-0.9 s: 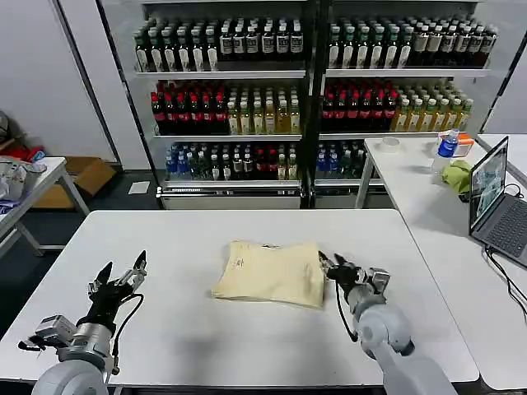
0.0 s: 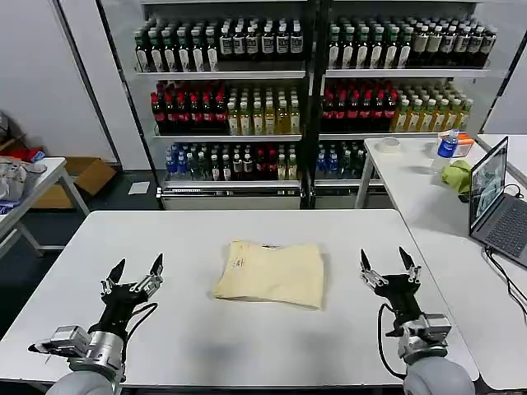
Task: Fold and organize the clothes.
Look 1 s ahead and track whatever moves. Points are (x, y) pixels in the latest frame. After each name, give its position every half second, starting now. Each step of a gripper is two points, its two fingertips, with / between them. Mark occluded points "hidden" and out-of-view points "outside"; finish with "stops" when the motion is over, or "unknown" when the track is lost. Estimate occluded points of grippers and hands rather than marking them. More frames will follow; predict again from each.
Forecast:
robot's left gripper: (127, 259)/(158, 254) (132, 260)/(164, 257) (137, 261)/(169, 260)
robot's right gripper: (363, 252)/(396, 249) (369, 259)/(403, 255) (378, 259)/(413, 256)

